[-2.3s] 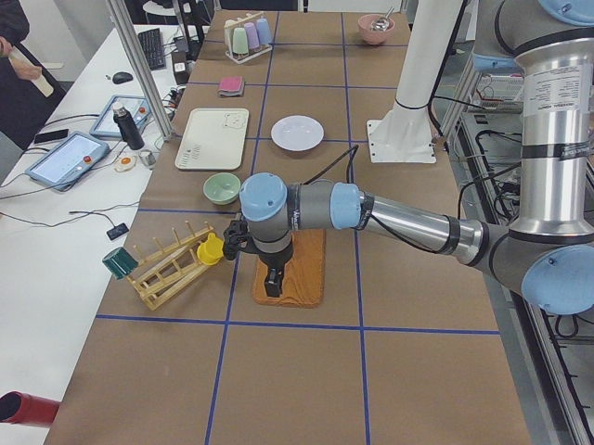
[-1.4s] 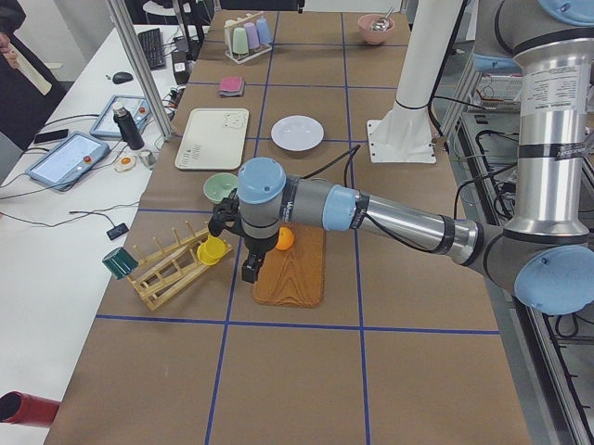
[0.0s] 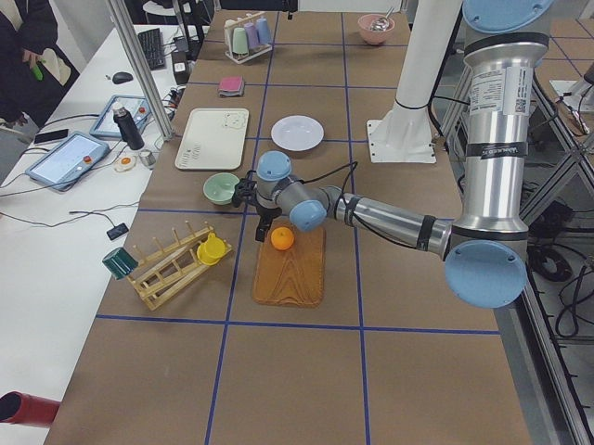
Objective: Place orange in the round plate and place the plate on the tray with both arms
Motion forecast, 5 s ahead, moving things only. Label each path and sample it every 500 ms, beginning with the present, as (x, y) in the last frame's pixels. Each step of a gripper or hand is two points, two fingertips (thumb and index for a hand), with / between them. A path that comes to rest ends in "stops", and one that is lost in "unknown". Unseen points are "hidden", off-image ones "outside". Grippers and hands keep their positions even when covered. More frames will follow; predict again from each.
orange: (282, 238) (282, 238) (282, 237) (283, 226) (284, 209) (282, 162) (283, 126) (295, 128) (296, 130) (296, 130) hidden
human hand on the left: (35, 58)/(32, 66) (27, 94)/(27, 101) (19, 126)/(22, 132) (32, 110)/(36, 117) (44, 95)/(49, 103) (52, 85)/(56, 94) (62, 77)/(66, 87) (76, 78)/(80, 85) stops
human hand on the right: (29, 52)/(40, 57) outside outside outside (30, 68)/(35, 77) (46, 49)/(49, 55) (60, 36)/(62, 41) (70, 44)/(67, 49) (71, 36)/(68, 42) stops
robot's left gripper: (262, 240)/(272, 217) (273, 245)/(282, 225) (277, 248)/(286, 228) (278, 249)/(287, 230) (278, 217)/(286, 200) (275, 159)/(280, 145) (283, 133)/(285, 121) (295, 137)/(298, 126) (294, 135)/(297, 122) (274, 139)/(281, 125) (235, 182)/(250, 167)

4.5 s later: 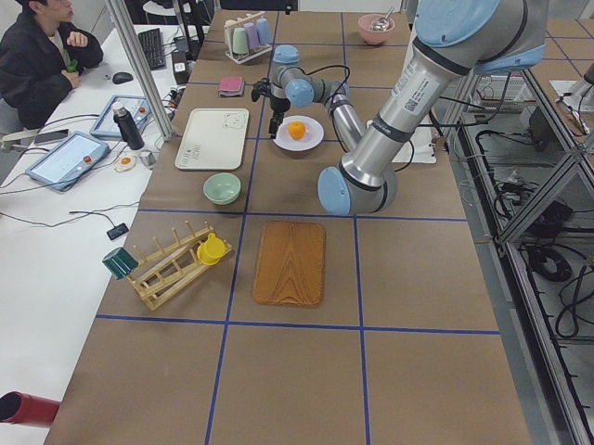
human hand on the right: (71, 35)/(68, 41) (70, 36)/(66, 40) (61, 23)/(60, 19) (57, 17)/(58, 10) stops
robot's left gripper: (272, 141)/(279, 127) (232, 187)/(247, 171) (229, 262)/(245, 238) (250, 304)/(261, 273) (275, 316)/(283, 283) stops
robot's right gripper: (288, 16)/(288, 12) (284, 23)/(288, 25) (290, 42)/(297, 48) (308, 76)/(315, 83) (308, 99)/(317, 106) (302, 109)/(314, 116) (297, 114)/(308, 121) (296, 112)/(308, 119) (298, 117)/(309, 123) (301, 123)/(307, 126) (304, 125)/(306, 126)

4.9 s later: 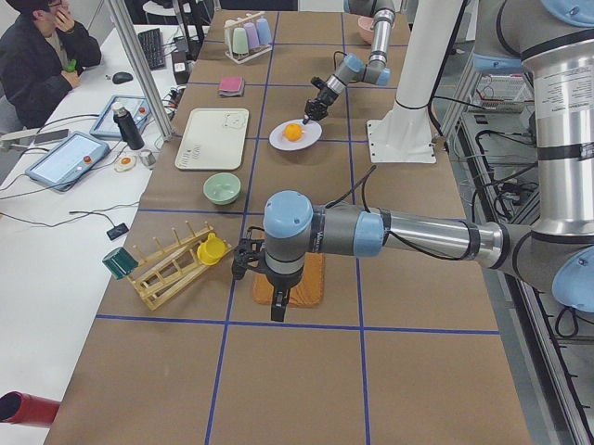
orange: (292, 132) (281, 125) (268, 120) (234, 123) (205, 126) (205, 132) stops
round white plate: (295, 134) (286, 126) (275, 118) (242, 121) (214, 125) (212, 132) stops
human hand on the left: (74, 74)/(79, 82) (74, 74)/(79, 82) (74, 74)/(79, 82) (74, 74)/(79, 82) (74, 74)/(79, 82) (74, 74)/(79, 81) (70, 69)/(76, 78) (63, 68)/(70, 76) (55, 68)/(63, 74) stops
human hand on the right: (57, 18)/(58, 11) (57, 18)/(58, 11) (57, 18)/(58, 11) (57, 18)/(58, 11) (57, 18)/(58, 11) (57, 18)/(58, 11) (58, 20)/(58, 13) (54, 24)/(54, 17) (46, 29)/(48, 22) (46, 32)/(48, 26) (47, 35)/(50, 29)
robot's left gripper: (279, 317)/(286, 284) (281, 317)/(286, 283) (286, 313)/(290, 279) (286, 311)/(290, 277) (285, 309)/(289, 275) (284, 307)/(289, 273) (287, 308)/(292, 274) (288, 310)/(293, 276) (295, 315)/(298, 281) (299, 319)/(302, 284) (301, 319)/(304, 285)
robot's right gripper: (303, 125)/(306, 126) (301, 119)/(302, 120) (286, 104)/(286, 105) (250, 105)/(251, 106) (226, 114)/(226, 114) (225, 113)/(230, 118) (237, 100)/(249, 103) (245, 68)/(253, 62) (258, 35)/(258, 25) (282, 17)/(280, 7) (301, 13)/(298, 5)

